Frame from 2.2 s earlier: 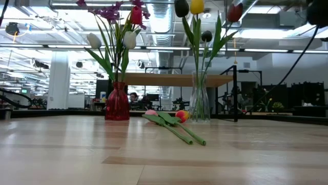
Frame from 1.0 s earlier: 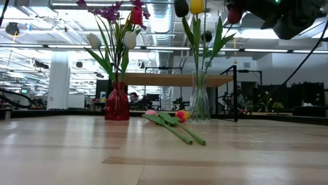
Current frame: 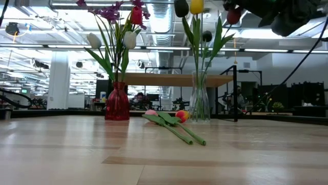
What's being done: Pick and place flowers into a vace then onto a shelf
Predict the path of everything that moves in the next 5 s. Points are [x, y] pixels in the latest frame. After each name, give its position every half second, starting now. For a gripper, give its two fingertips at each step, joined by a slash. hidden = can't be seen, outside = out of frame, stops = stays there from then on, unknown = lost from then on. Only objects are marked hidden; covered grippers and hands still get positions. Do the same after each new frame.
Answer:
orange-red tulip: [202, 36] [201, 37] [201, 37] [200, 38] [199, 39] [199, 40] [199, 41] [199, 42] stops
robot's right gripper: outside outside outside outside outside outside outside outside outside [192, 1]/[196, 3] outside/[200, 1]

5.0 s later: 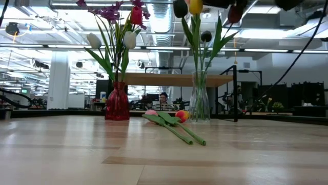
robot's right gripper: outside/[200, 1] [191, 3]/[198, 3] [199, 0]/[203, 3] [213, 2]/[213, 6] outside outside/[261, 0] [231, 60]/[239, 64] [189, 91]/[200, 94] [172, 117]/[184, 118] [173, 135]/[184, 135] [177, 135]/[183, 135]

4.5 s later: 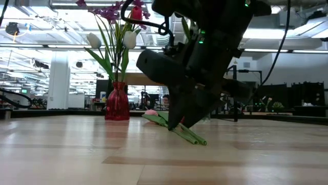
red and yellow tulip: [180, 124] [177, 124] [175, 124] [174, 123] [173, 123] [172, 123] [173, 123] [171, 122] [154, 110] [116, 60] hidden
pink tulip: [165, 124] [164, 125] [163, 125] [162, 125] [161, 125] [161, 125] [161, 125] [160, 125] [151, 124] stops
robot's right gripper: [173, 135]/[184, 135] [177, 135]/[183, 135] [176, 133]/[180, 133] [174, 130]/[179, 130] [171, 127]/[176, 127] [170, 126]/[175, 126] [170, 125]/[175, 125] [175, 125]/[176, 125] [174, 116]/[174, 116] [158, 68]/[158, 68] outside

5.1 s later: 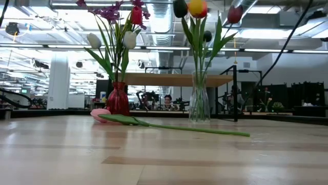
red and yellow tulip: hidden hidden hidden hidden hidden hidden hidden hidden hidden [153, 3] [139, 14]

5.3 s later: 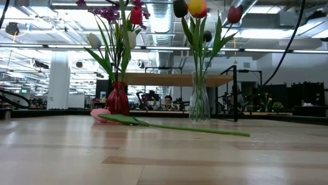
red and yellow tulip: [125, 26] [113, 37] [110, 42] [107, 46] [109, 47] [112, 47] [119, 50] [125, 51] hidden [235, 20] [222, 31]

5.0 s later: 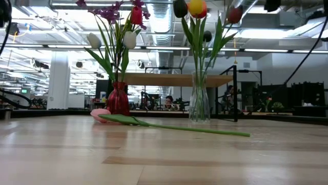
red and yellow tulip: [222, 31] [212, 32] [210, 35] [208, 39] [207, 42] [207, 45] stops
robot's right gripper: outside outside outside [206, 7]/[208, 9] [205, 9]/[207, 10] [203, 14]/[210, 18] [198, 19]/[207, 22] [208, 27]/[215, 27] [215, 10]/[217, 11] outside [206, 54]/[210, 56]

